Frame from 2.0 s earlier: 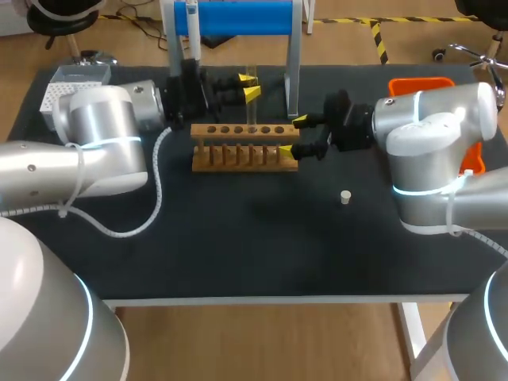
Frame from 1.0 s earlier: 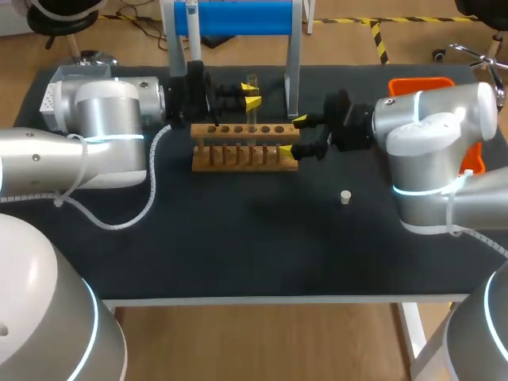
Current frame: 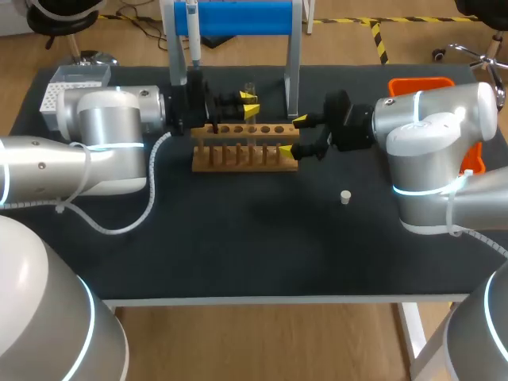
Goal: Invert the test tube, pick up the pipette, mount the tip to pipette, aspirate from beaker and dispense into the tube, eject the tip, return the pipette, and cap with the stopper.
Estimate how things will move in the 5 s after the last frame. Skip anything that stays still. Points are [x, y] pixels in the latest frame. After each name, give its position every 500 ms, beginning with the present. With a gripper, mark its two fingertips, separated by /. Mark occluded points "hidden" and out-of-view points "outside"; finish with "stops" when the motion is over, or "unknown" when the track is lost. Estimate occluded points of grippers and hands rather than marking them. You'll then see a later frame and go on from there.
robot's left gripper: [257, 101]/[259, 106] [250, 88]/[257, 109] [217, 84]/[229, 109] [183, 94]/[200, 120] [180, 95]/[198, 121] [114, 97]/[140, 117] [45, 110]/[77, 123] [41, 108]/[74, 120] [35, 107]/[68, 119] [25, 95]/[60, 104] [34, 86]/[69, 93]

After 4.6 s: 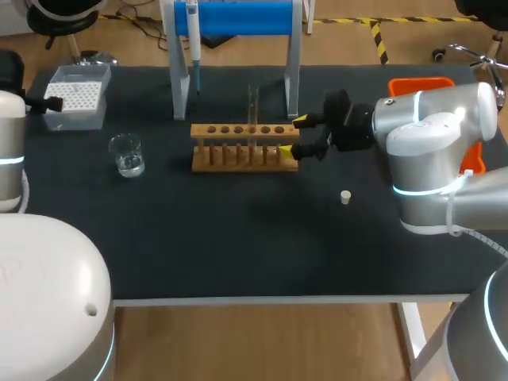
robot's left gripper: [26, 93]/[61, 102] [36, 86]/[71, 92] [45, 83]/[78, 87] [53, 84]/[85, 87] [60, 83]/[93, 85] [64, 82]/[87, 83] [67, 81]/[84, 82] [67, 83]/[83, 83] stops

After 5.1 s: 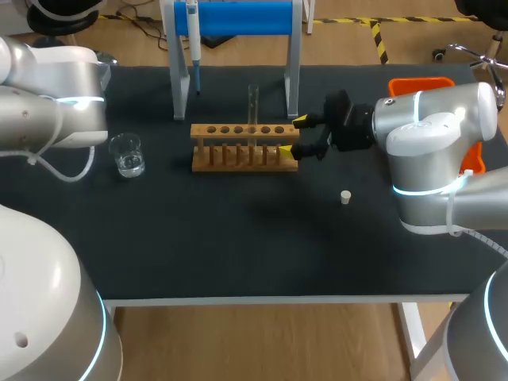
blue pipette tip: hidden hidden hidden hidden hidden hidden hidden [87, 71] [84, 70] [119, 72] [164, 82]
robot's left gripper: [69, 83]/[79, 84] [74, 84]/[77, 84] [74, 83]/[76, 83] [71, 77]/[74, 77] [69, 69]/[71, 69] [68, 59]/[71, 59] [87, 57]/[90, 58] [83, 58]/[86, 59] [81, 57]/[83, 58] [121, 59]/[122, 61] [173, 72]/[174, 74]

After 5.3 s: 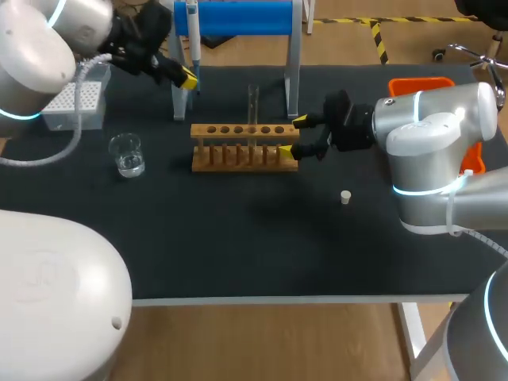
blue pipette tip: [190, 92] [203, 99] [216, 106] stops
robot's left gripper: [195, 81]/[196, 82] [220, 93]/[221, 95] [224, 97]/[225, 99] stops
robot's right gripper: [278, 150]/[290, 127] [278, 150]/[290, 127] [278, 150]/[290, 127] [278, 150]/[290, 127] [278, 141]/[289, 117] [287, 145]/[289, 114] [272, 142]/[268, 109] [244, 139]/[238, 107] [228, 132]/[224, 102] [216, 130]/[214, 102] [209, 123]/[207, 105]

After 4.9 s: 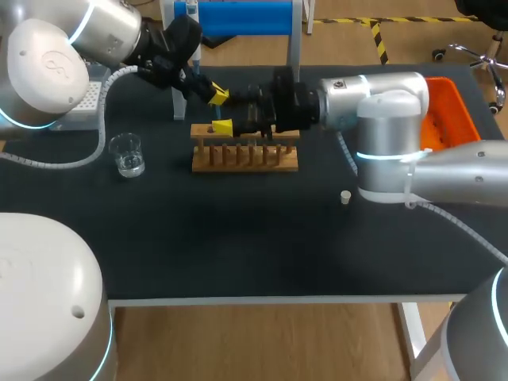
blue pipette tip: [218, 107] [223, 110] [227, 113] [275, 121] [325, 134] [348, 146] [353, 151] stops
robot's left gripper: [224, 97]/[225, 98] [224, 97]/[225, 99] [222, 93]/[227, 103] [219, 86]/[231, 110] [218, 86]/[231, 110] [219, 86]/[231, 110] [219, 86]/[231, 110] [219, 86]/[231, 110] [212, 82]/[226, 105] [154, 67]/[182, 81] [145, 54]/[179, 66]
robot's right gripper: [210, 125]/[208, 103] [206, 114]/[206, 112] [210, 114]/[210, 112] [257, 124]/[257, 122] [316, 135]/[316, 133] [339, 147]/[339, 145] [342, 155]/[341, 153] stops

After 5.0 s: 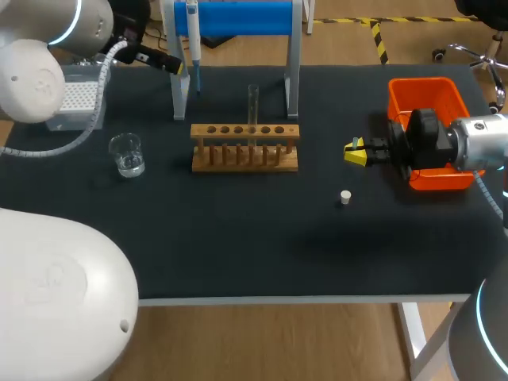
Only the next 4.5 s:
robot's left gripper: [145, 54]/[179, 66] [146, 54]/[180, 66] [146, 54]/[179, 66] [147, 50]/[181, 63] [157, 39]/[190, 52] [162, 31]/[194, 43] [163, 31]/[194, 43] [163, 31]/[194, 43] [164, 30]/[196, 41] [169, 29]/[203, 38]

